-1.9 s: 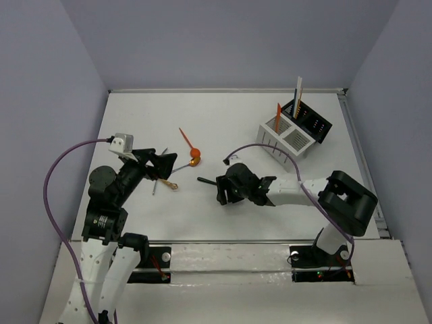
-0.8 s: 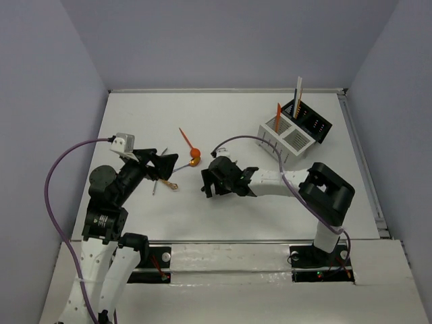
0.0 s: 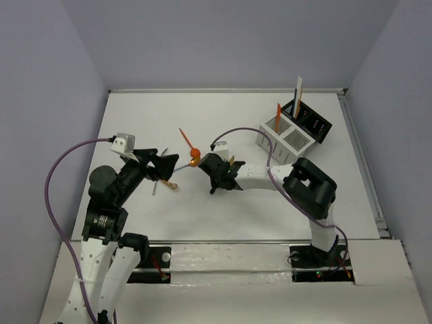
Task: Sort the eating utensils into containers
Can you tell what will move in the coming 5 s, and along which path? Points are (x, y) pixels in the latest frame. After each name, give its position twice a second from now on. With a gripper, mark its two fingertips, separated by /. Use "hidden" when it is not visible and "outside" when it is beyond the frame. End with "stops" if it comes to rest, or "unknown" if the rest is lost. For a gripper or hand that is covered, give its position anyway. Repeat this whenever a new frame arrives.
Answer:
gold knife with black handle: (222, 175) (223, 174) (225, 175) (256, 126) (278, 93) (280, 101) (279, 118) stops
left gripper: (179, 155)/(168, 180) (179, 155)/(168, 180) (180, 156)/(169, 181) (181, 156)/(169, 181) (181, 157)/(169, 182) (181, 157)/(169, 182) (181, 157)/(169, 182) (177, 154)/(167, 179) (174, 152)/(166, 177) (172, 151)/(164, 176) (170, 151)/(164, 176)
right gripper: (213, 188)/(219, 186) (220, 188)/(226, 186) (224, 187)/(230, 185) (253, 135)/(259, 134) (272, 98)/(279, 98) (273, 105)/(281, 105) (276, 90)/(287, 91) (219, 124)/(227, 119) (187, 154)/(195, 158) (171, 174)/(178, 173) (164, 185)/(170, 182)

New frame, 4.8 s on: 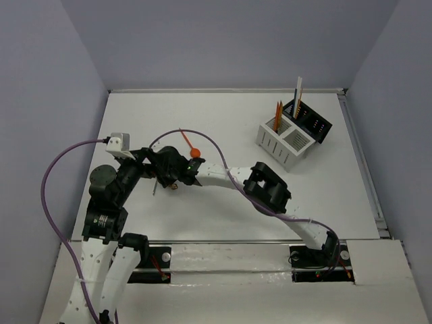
gold fork: (159, 177) (162, 171) (165, 165) (224, 181) (236, 194) (234, 195) (235, 192) (249, 171) (302, 110) (305, 116) (300, 122)
left gripper: (170, 151)/(163, 176) (170, 151)/(164, 176) (171, 151)/(165, 176) (173, 152)/(165, 178) (174, 152)/(166, 178) (174, 152)/(166, 178) (175, 153)/(166, 178) (176, 153)/(167, 179) stops
right gripper: (162, 186)/(167, 182) (168, 183)/(173, 181) (174, 181)/(180, 179) (229, 197)/(234, 196) (236, 211)/(242, 210) (233, 203)/(239, 202) (232, 195)/(239, 194) (246, 174)/(252, 173) (298, 112)/(304, 114) (301, 114)/(308, 116) (295, 120)/(303, 121)

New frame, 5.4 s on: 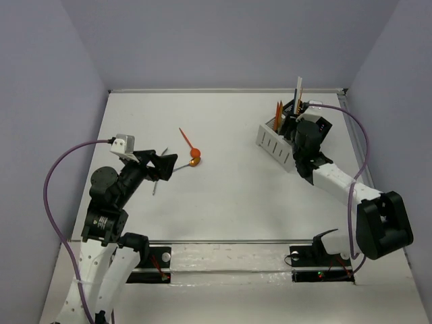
iridescent metal fork: (159, 171) (159, 171) (159, 171) (159, 171) (161, 173) (161, 175) (223, 141) hidden hidden hidden hidden
left gripper: (178, 155)/(168, 180) (174, 152)/(166, 177) (168, 150)/(163, 175) (165, 149)/(160, 174) (164, 149)/(160, 174) (164, 149)/(160, 174) (165, 150)/(161, 175) (168, 151)/(163, 176) stops
right gripper: (286, 118)/(300, 120) (228, 134)/(236, 124) (179, 158)/(186, 164) (157, 167)/(166, 171) (156, 171)/(163, 173) (158, 173)/(164, 173) (222, 133)/(227, 135) (284, 112)/(289, 113) (303, 113)/(309, 114) (301, 117)/(308, 117) (284, 116)/(295, 113)

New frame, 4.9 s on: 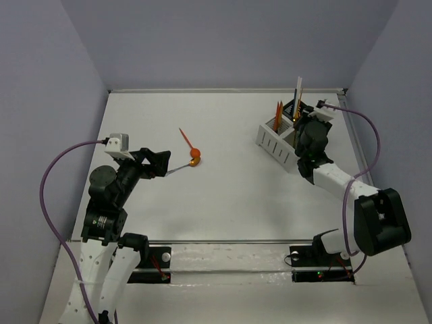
shiny metal spoon: (184, 167) (184, 167) (184, 167) (184, 167) hidden hidden hidden (196, 170) (195, 171) (193, 170) (211, 149)
right gripper: (299, 116)/(311, 115) (227, 117)/(236, 108) (186, 171)/(196, 169) (177, 176)/(187, 176) (171, 172)/(181, 171) (167, 169)/(174, 169) (190, 191)/(198, 188) (196, 191)/(205, 188) (194, 183)/(201, 180) (191, 178)/(197, 175) (211, 155)/(217, 155)

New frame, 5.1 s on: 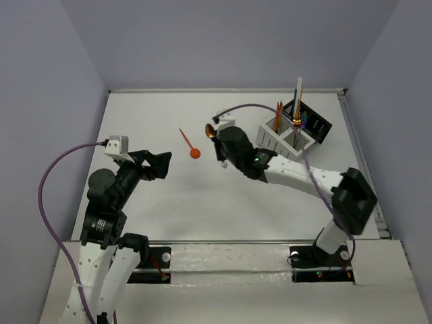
shiny metal spoon: (216, 144) (323, 103) (325, 108) (322, 107) hidden (311, 122) stops
orange plastic spoon: (190, 144) (190, 144) (190, 144) (190, 144) (190, 144) (190, 144) (190, 144) (191, 155) (213, 178) (212, 177) (214, 168)
right gripper: (216, 150)/(221, 151) (318, 105)/(324, 107) (319, 104)/(325, 106) (314, 101)/(321, 102) (297, 96)/(308, 95) (203, 122)/(209, 130) (188, 150)/(197, 149) (193, 159)/(199, 159) (218, 188)/(227, 181) (209, 207)/(222, 201) (211, 183)/(225, 181)

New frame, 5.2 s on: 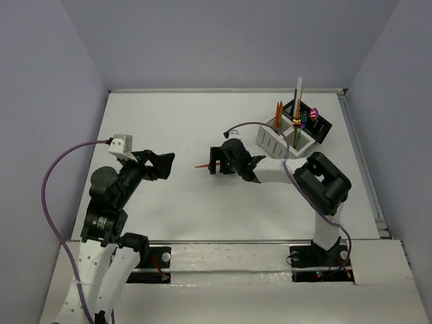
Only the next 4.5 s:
orange plastic spoon: (215, 164) (218, 154) (222, 153) (225, 157) (230, 155) (299, 116) (325, 99) (320, 100) hidden (307, 119)
right gripper: (212, 173)/(225, 173) (212, 158)/(222, 158) (219, 158)/(225, 158) (222, 160)/(228, 159) (228, 155)/(233, 154) (293, 120)/(298, 120) (320, 98)/(325, 100) (314, 93)/(324, 95) (311, 91)/(329, 95) (305, 110)/(326, 110)

